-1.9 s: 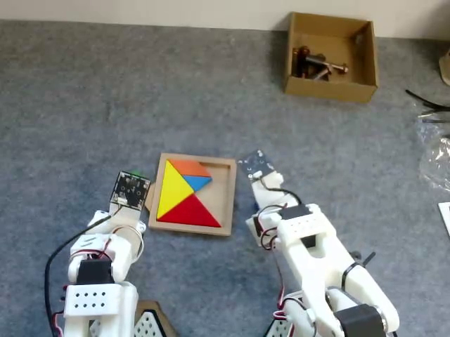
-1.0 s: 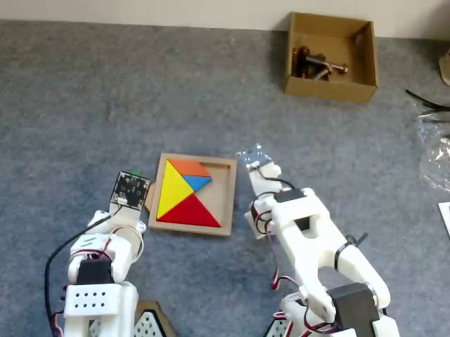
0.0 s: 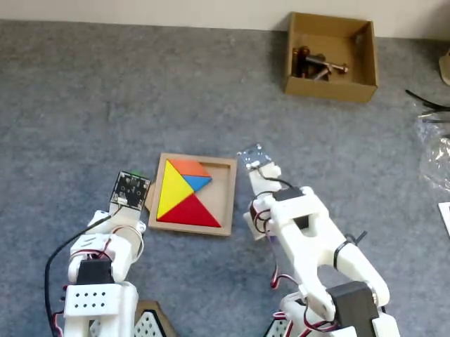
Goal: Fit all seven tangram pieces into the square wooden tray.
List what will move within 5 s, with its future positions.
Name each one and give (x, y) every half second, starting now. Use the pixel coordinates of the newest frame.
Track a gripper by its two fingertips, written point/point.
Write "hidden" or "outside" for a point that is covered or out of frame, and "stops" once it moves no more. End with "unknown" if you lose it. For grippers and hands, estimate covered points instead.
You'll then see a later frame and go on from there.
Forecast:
purple triangle piece: (268, 220) (268, 220) (267, 221) (266, 221) (266, 221) (263, 218) (261, 211) (259, 203) (256, 188) (247, 167) (236, 147)
right gripper: (260, 226)/(278, 215) (260, 226)/(277, 215) (260, 226)/(276, 216) (260, 226)/(275, 216) (260, 226)/(275, 216) (257, 222)/(272, 212) (255, 215)/(270, 204) (253, 207)/(268, 197) (250, 192)/(265, 181) (242, 172)/(257, 160) (231, 151)/(246, 139)

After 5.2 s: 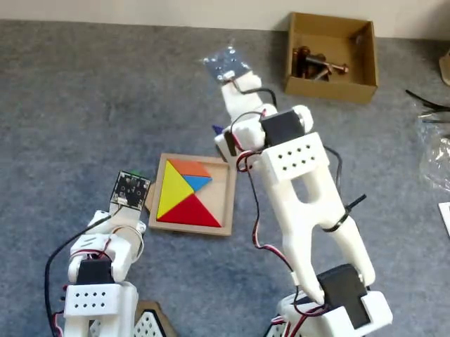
purple triangle piece: (232, 138) (226, 153) (221, 168) (218, 176) (219, 172) (221, 169) (220, 171) stops
right gripper: (226, 143)/(242, 131) (221, 158)/(236, 145) (216, 172)/(230, 160) (213, 180)/(227, 168) (215, 176)/(229, 164) (216, 174)/(230, 162) (215, 175)/(229, 163) (215, 176)/(229, 164) (214, 176)/(229, 164) stops

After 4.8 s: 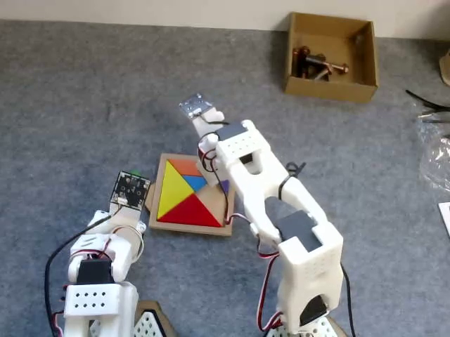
right gripper: (212, 178)/(229, 165) (212, 178)/(229, 165) (211, 178)/(229, 165) (222, 167)/(240, 155) (233, 156)/(251, 145) (246, 150)/(265, 141) (272, 169)/(290, 161) (298, 188)/(315, 182) (300, 208)/(313, 203) (306, 219)/(315, 216) (308, 226)/(315, 225)

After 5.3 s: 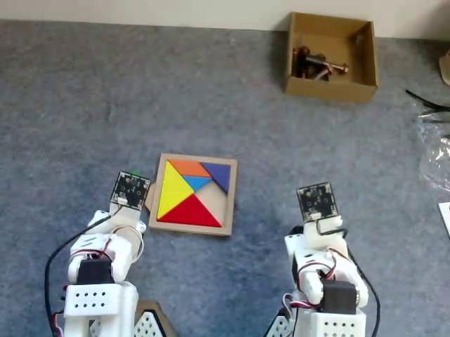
left gripper: (122, 218)/(116, 216) (122, 218)/(116, 216) (122, 218)/(116, 216) (122, 218)/(116, 216) (122, 218)/(116, 216) (122, 218)/(116, 216) (122, 218)/(116, 216) (104, 213)/(98, 210) (93, 197)/(86, 194) (105, 185)/(95, 177) (125, 181)/(109, 168)

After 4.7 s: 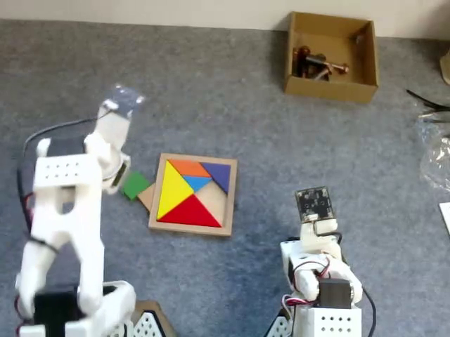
green square piece: (134, 185) (134, 185) (134, 185) (132, 192) (132, 200) (125, 191) (123, 189) (123, 189) (124, 188) (124, 187) (127, 185)
tan triangle piece: (148, 197) (148, 197) (149, 197) (149, 202) (149, 210) stops
left gripper: (115, 182)/(103, 173) (132, 180)/(113, 165) (138, 192)/(119, 175) (141, 202)/(122, 184) (142, 210)/(122, 193) (133, 198)/(114, 182) (131, 194)/(113, 179) (131, 194)/(113, 178) (131, 191)/(114, 177) (129, 187)/(115, 175) (132, 190)/(118, 176)

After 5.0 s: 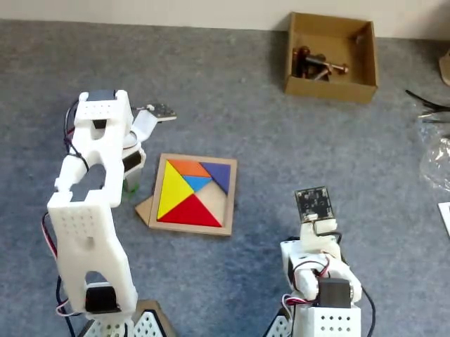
green square piece: (127, 185) (120, 171) (119, 158) (121, 150) (143, 158) (157, 169) (163, 175) (172, 179) (183, 182) (194, 184) (199, 187)
left gripper: (132, 190)/(118, 176) (126, 179)/(112, 164) (126, 166)/(112, 151) (128, 158)/(114, 143) (150, 166)/(136, 151) (164, 177)/(150, 162) (170, 183)/(156, 167) (179, 187)/(165, 172) (190, 189)/(176, 174) (201, 192)/(187, 176) (206, 194)/(192, 179)

